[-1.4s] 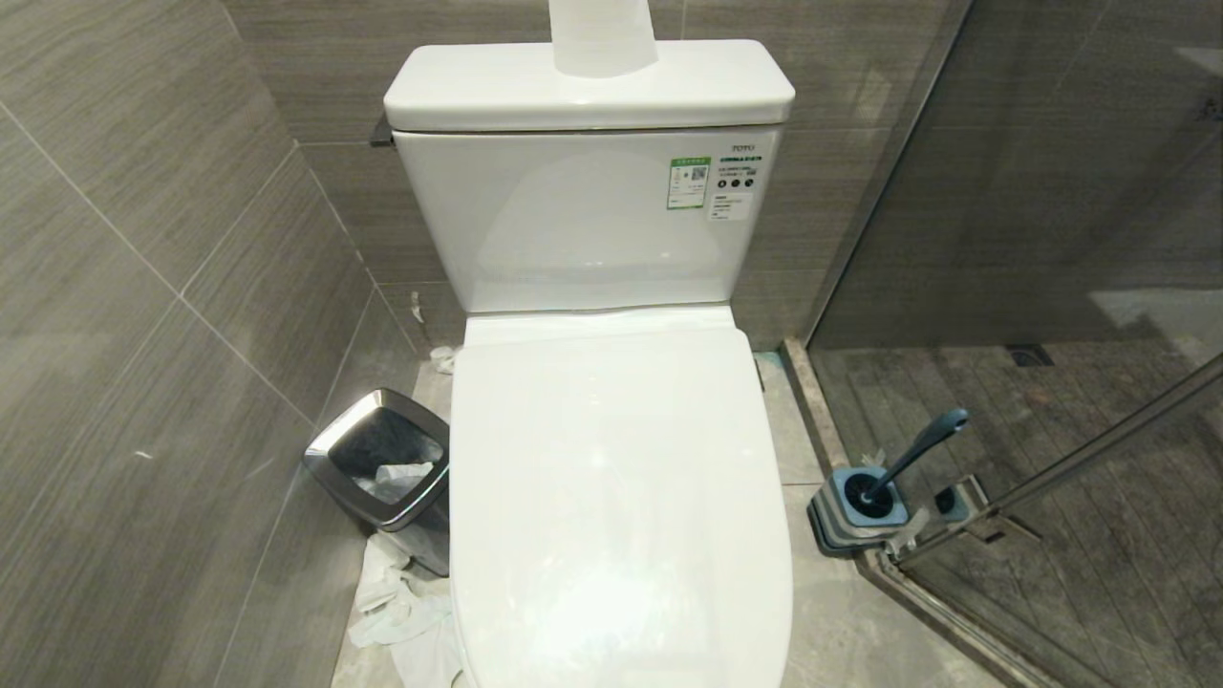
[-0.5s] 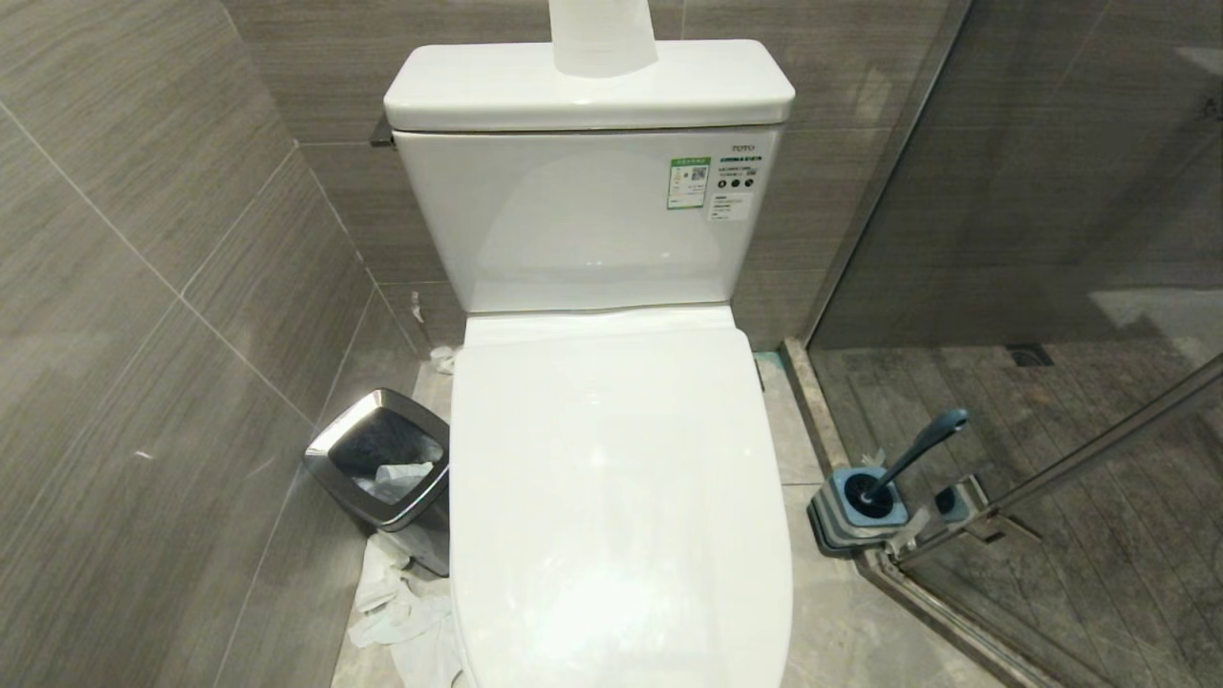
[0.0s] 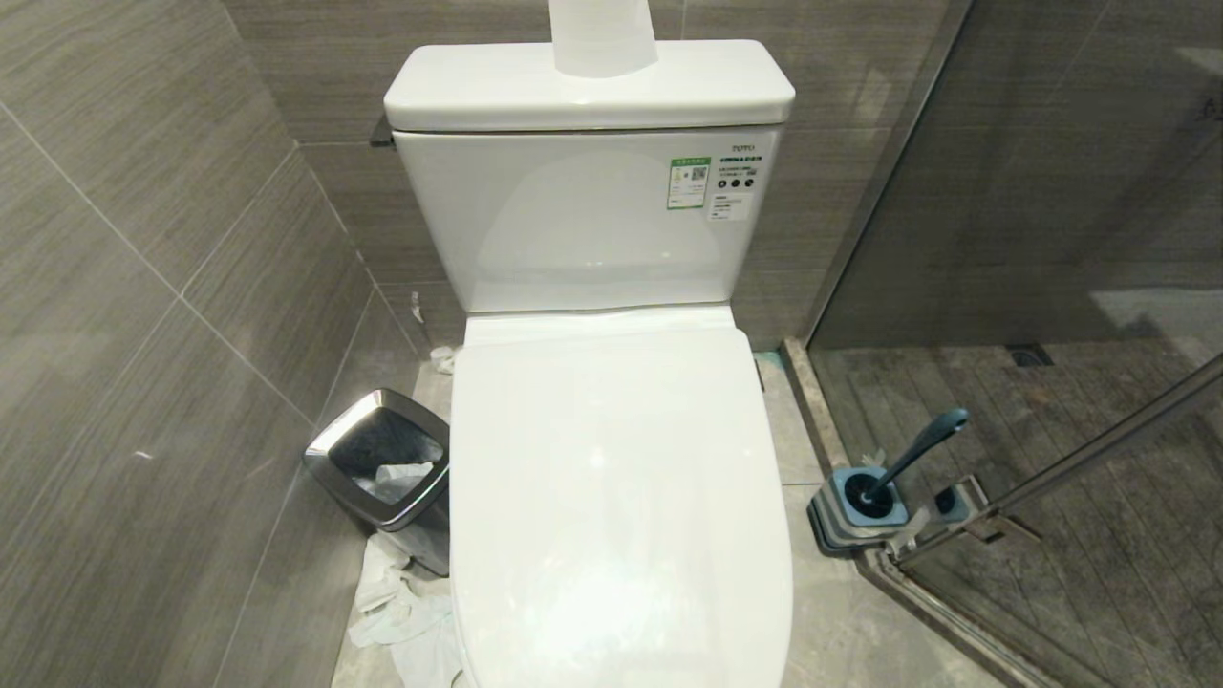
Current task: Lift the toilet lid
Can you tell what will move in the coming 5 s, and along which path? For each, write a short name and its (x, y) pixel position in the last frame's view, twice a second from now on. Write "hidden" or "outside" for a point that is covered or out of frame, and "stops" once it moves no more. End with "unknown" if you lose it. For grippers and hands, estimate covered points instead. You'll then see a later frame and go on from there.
robot's left gripper: outside outside outside outside outside outside (64, 450) (225, 414) (292, 432) (317, 452) (335, 486)

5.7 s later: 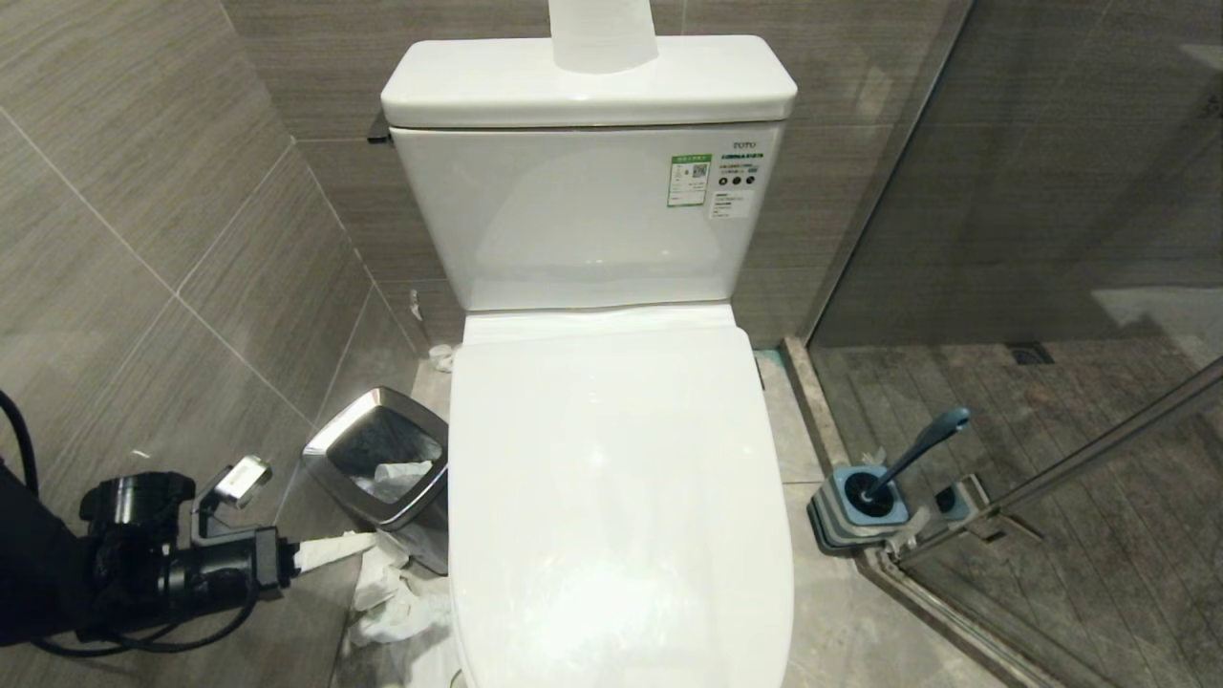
robot's left gripper: (343, 552) (341, 582) (377, 612) (399, 626) (416, 639) (427, 639) (435, 644) (448, 667) (454, 679) (447, 665) (437, 647)

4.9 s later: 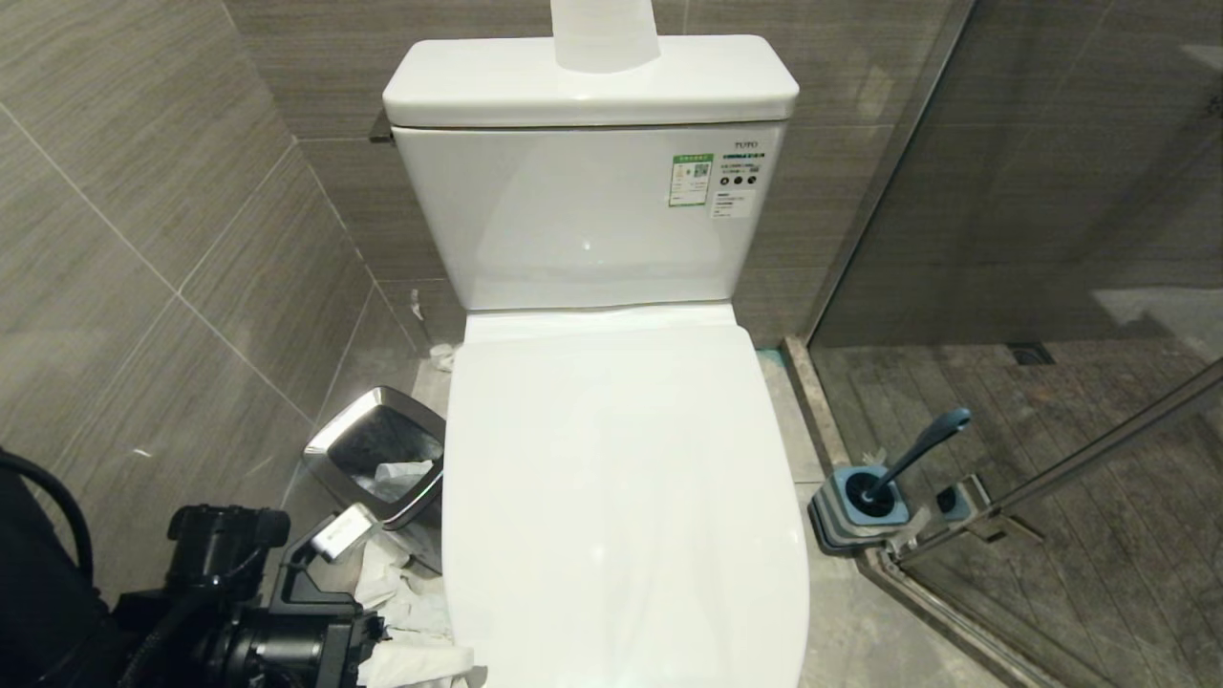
white toilet lid: (621, 522) (623, 521) (627, 518) (625, 499) (624, 481) (623, 462) (623, 455) (625, 489) (625, 474) (623, 432) (621, 407)
white toilet seat: hidden hidden hidden hidden hidden (623, 492) (623, 485) (625, 515) (625, 503) (623, 461) (623, 437)
robot's left gripper: (438, 649) (437, 639) (436, 642) (436, 628) (440, 580) (445, 482) (441, 477) (425, 528) (466, 509) (472, 447) (462, 427)

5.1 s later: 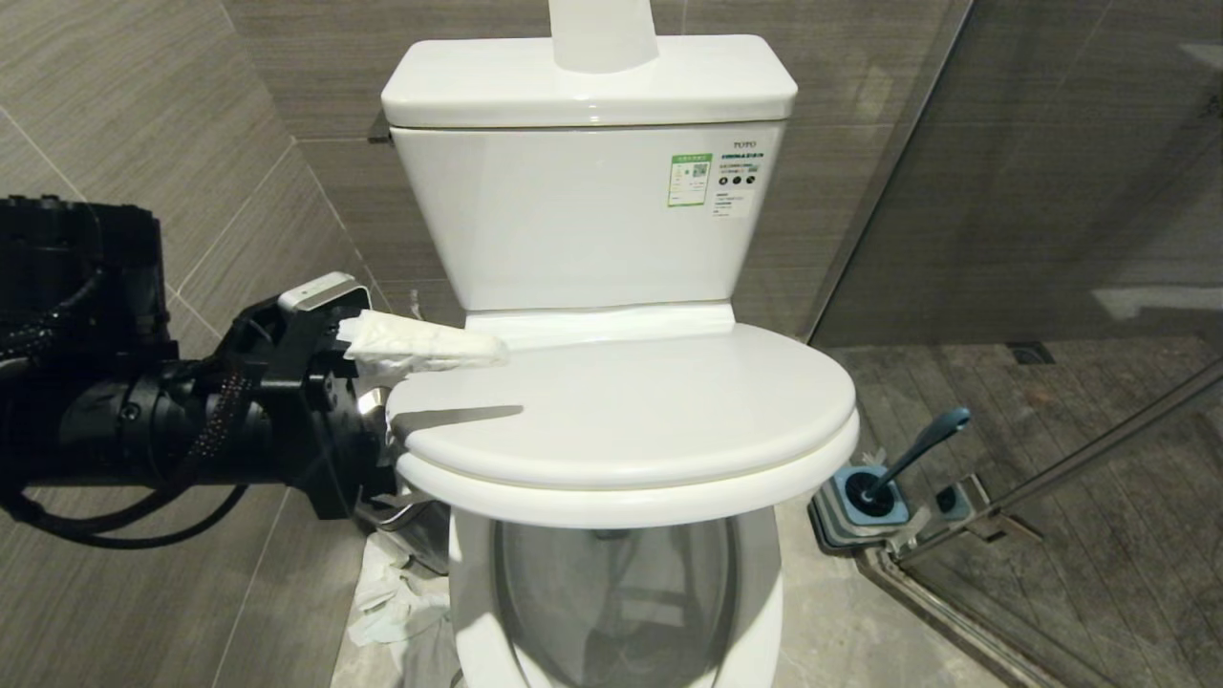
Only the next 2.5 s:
white toilet lid: (621, 403) (621, 371) (621, 327) (620, 311) (615, 270) (613, 254)
white toilet seat: (623, 434) (621, 400) (621, 357) (620, 341) (615, 294) (613, 277)
robot's left gripper: (460, 423) (452, 391) (447, 330) (445, 312) (435, 249) (430, 222)

